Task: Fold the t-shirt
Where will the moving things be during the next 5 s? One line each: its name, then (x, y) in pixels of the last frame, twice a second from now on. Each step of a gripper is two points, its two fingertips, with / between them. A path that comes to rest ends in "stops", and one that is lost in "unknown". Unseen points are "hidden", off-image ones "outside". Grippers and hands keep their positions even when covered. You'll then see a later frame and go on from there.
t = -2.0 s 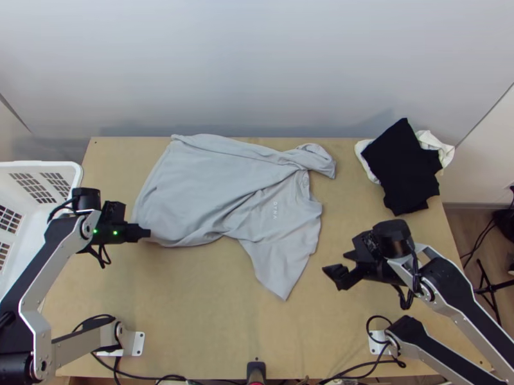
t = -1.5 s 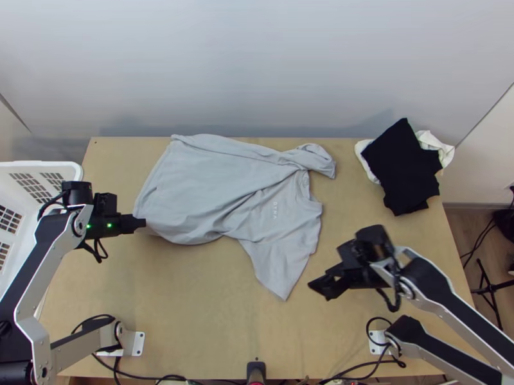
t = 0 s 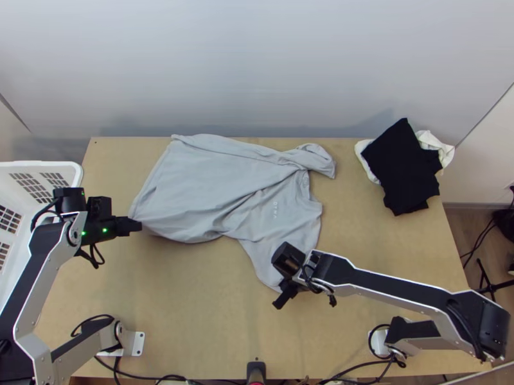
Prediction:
light grey t-shirt: (236, 201) (231, 193) (232, 184) (239, 190) (248, 206) (253, 218) (240, 217) (219, 212) (222, 214) (222, 226) (222, 234)
robot's left gripper: (139, 224)/(139, 224) (128, 220)/(128, 220) (103, 196)/(103, 196) (73, 161)/(73, 161) (12, 146)/(12, 146) outside (9, 126)/(9, 126) (92, 147)/(92, 147) (113, 150)/(113, 150) (130, 161)/(130, 161) (127, 174)/(127, 174)
robot's right gripper: (283, 283)/(284, 282) (305, 245)/(306, 245) (351, 183)/(352, 183) (412, 125)/(412, 125) outside outside (462, 85)/(462, 85) (362, 135)/(362, 135) (344, 129)/(345, 129) (328, 171)/(328, 171) (324, 214)/(324, 214)

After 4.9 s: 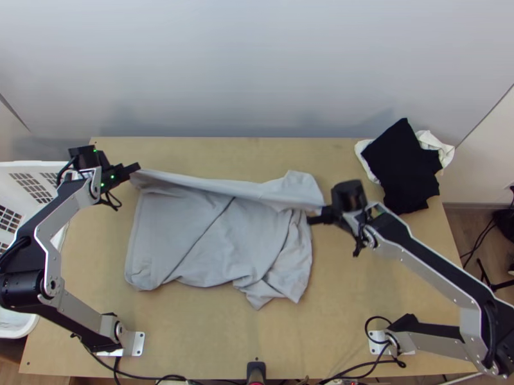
robot's left gripper: (129, 170)/(129, 170) (113, 189)/(133, 181) (104, 205)/(128, 198) (104, 234)/(129, 230) (109, 244)/(134, 241) (124, 261)/(148, 267) (141, 271)/(162, 283) (148, 279)/(165, 293) (152, 276)/(152, 276) (147, 270)/(147, 270) (148, 268)/(148, 268)
robot's right gripper: (326, 205)/(326, 205) (305, 230)/(329, 224) (303, 261)/(327, 250) (300, 304)/(318, 284) (291, 311)/(306, 289) (289, 318)/(304, 295) (286, 319)/(300, 297) (284, 317)/(299, 296) (284, 316)/(300, 294) (280, 296)/(298, 276) (281, 280)/(283, 278)

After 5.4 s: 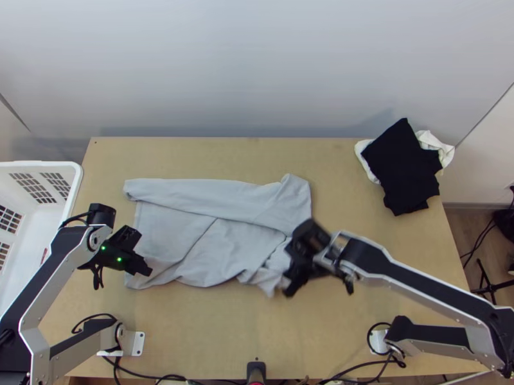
light grey t-shirt: (222, 232) (219, 221) (217, 209) (215, 199) (217, 197) (220, 200) (222, 200) stops
robot's left gripper: (147, 268)/(147, 268) (123, 233)/(123, 233) (107, 189)/(107, 189) (119, 168)/(119, 168) (131, 165)/(133, 165) (117, 183)/(141, 177) (116, 203)/(135, 192) (130, 205)/(147, 194) (147, 199)/(161, 188) (163, 202)/(170, 199) (151, 204)/(165, 198)
robot's right gripper: (283, 274)/(284, 273) (301, 214)/(302, 213) (313, 195)/(313, 194) (309, 190)/(310, 189) (306, 192)/(306, 192) (300, 192)/(323, 185) (318, 191)/(344, 183) (322, 201)/(349, 192) (322, 209)/(350, 201) (324, 214)/(351, 206) (323, 215)/(350, 207)

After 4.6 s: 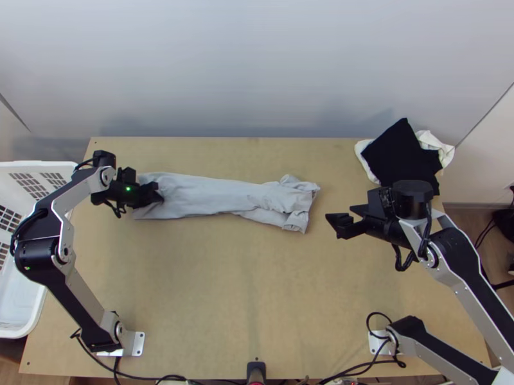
light grey t-shirt: (225, 200) (225, 200) (225, 200) (225, 200) (231, 198) (237, 197) (248, 197) (266, 202) (278, 201) (291, 201) (290, 203)
robot's left gripper: (162, 204)/(167, 201) (147, 202)/(164, 196) (135, 202)/(155, 197) (134, 203)/(155, 200) (158, 202)/(171, 198) (165, 174)/(166, 174) (199, 171)/(200, 171) (260, 186)/(260, 186) (307, 202)/(308, 203) (318, 191)/(340, 205) (298, 160)/(326, 175)
robot's right gripper: (324, 214)/(351, 206) (323, 215)/(350, 207) (322, 216)/(348, 208) (322, 217)/(349, 209) (322, 219)/(349, 211) (324, 221)/(351, 215) (330, 230)/(356, 223) (335, 234)/(362, 228) (342, 236)/(368, 233) (344, 236)/(370, 234) (344, 227)/(367, 230)

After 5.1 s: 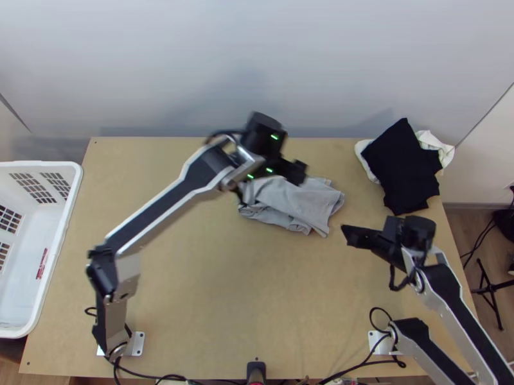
light grey t-shirt: (290, 204) (290, 204) (295, 198) (306, 183) (318, 169) (367, 130) (420, 111) (435, 125) (426, 148) (419, 166) (420, 166)
robot's left gripper: (283, 155)/(311, 169) (220, 145)/(250, 157) (169, 148)/(202, 156) (133, 174)/(167, 179) (121, 190)/(154, 193) (115, 201)/(148, 204) (115, 210)/(147, 211) (116, 222)/(148, 222) (114, 231)/(145, 231) (111, 234)/(142, 235) (102, 243)/(134, 243)
robot's right gripper: (341, 224)/(363, 229) (310, 215)/(330, 219) (284, 214)/(304, 217) (287, 210)/(290, 209) (319, 164)/(321, 163) (368, 116)/(371, 115) (442, 78)/(446, 78) (433, 144)/(436, 144) (414, 189)/(417, 189) (410, 188)/(442, 188) (392, 225)/(427, 222)

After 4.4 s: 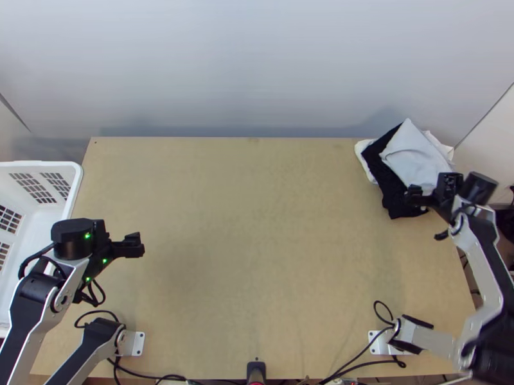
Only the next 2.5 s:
robot's left gripper: (111, 233)/(143, 233) (105, 242)/(137, 242) (85, 230)/(119, 228) (86, 211)/(121, 210) (96, 223)/(129, 224) (111, 231)/(141, 234)
robot's right gripper: (410, 184)/(441, 184) (396, 218)/(431, 215) (402, 222)/(440, 221) (388, 213)/(426, 208) (375, 225)/(411, 218) (368, 233)/(401, 227)

